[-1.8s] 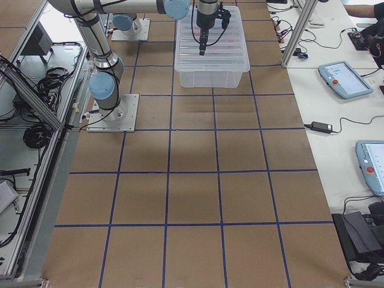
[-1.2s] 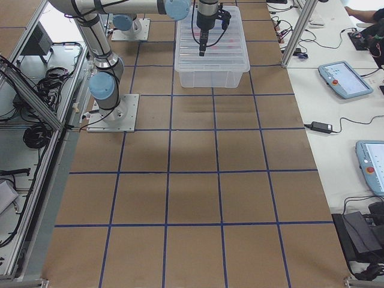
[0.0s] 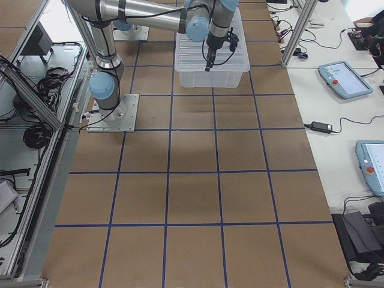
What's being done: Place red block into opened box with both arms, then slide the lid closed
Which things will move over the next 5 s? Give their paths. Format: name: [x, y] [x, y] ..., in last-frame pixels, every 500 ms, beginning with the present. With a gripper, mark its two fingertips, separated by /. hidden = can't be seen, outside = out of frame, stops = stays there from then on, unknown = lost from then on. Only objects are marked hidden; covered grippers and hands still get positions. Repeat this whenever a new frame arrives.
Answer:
clear plastic box lid: [212, 37] [212, 37] [212, 38] [212, 40] [212, 42] [212, 47] [212, 53] [212, 57] [212, 60] stops
robot's left gripper: outside outside outside outside outside outside outside outside outside outside outside/[205, 2]
robot's right gripper: [208, 58]/[206, 70] [213, 65]/[212, 77] [215, 68]/[214, 80] [215, 70]/[214, 81] [215, 74]/[216, 86] [216, 83]/[217, 95] [216, 91]/[218, 103] [217, 93]/[219, 106] [217, 95]/[219, 107] [216, 99]/[218, 112] [218, 96]/[220, 109]

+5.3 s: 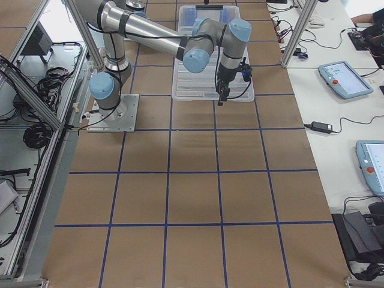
robot's left gripper: [205, 2]/[206, 8] [206, 8]/[208, 13] [206, 11]/[208, 16] [206, 14]/[207, 17] [207, 10]/[207, 12] outside outside/[216, 1] [215, 9]/[216, 11] [214, 19]/[214, 22] [213, 23]/[213, 25] [214, 18]/[215, 24]
robot's right gripper: [218, 92]/[220, 105] [212, 82]/[213, 95] [211, 77]/[211, 90] [211, 78]/[212, 91] [212, 80]/[214, 93] stops

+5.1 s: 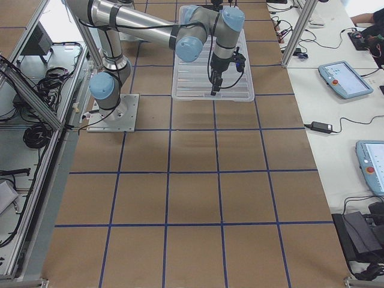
clear plastic box lid: [212, 62] [212, 62] [212, 62] [212, 62] [213, 59] [213, 56] [213, 52] [213, 46] [212, 41] [212, 37] [212, 37]
robot's left gripper: [214, 14]/[215, 22] [214, 1]/[214, 9] outside outside stops
robot's right gripper: [212, 82]/[213, 95] [212, 83]/[213, 96] [214, 94]/[214, 108] [214, 103]/[213, 117] [214, 104]/[213, 118] [215, 99]/[215, 113] [216, 89]/[216, 101] [216, 80]/[216, 92] [216, 74]/[215, 86] [215, 71]/[215, 82] [216, 61]/[215, 72]

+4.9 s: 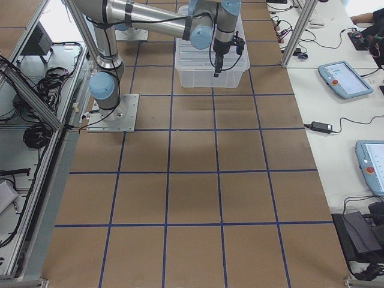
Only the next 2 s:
robot's right gripper: [216, 65]/[216, 76] [212, 53]/[209, 64] [208, 46]/[205, 57] [207, 45]/[204, 57] [205, 43]/[203, 55]

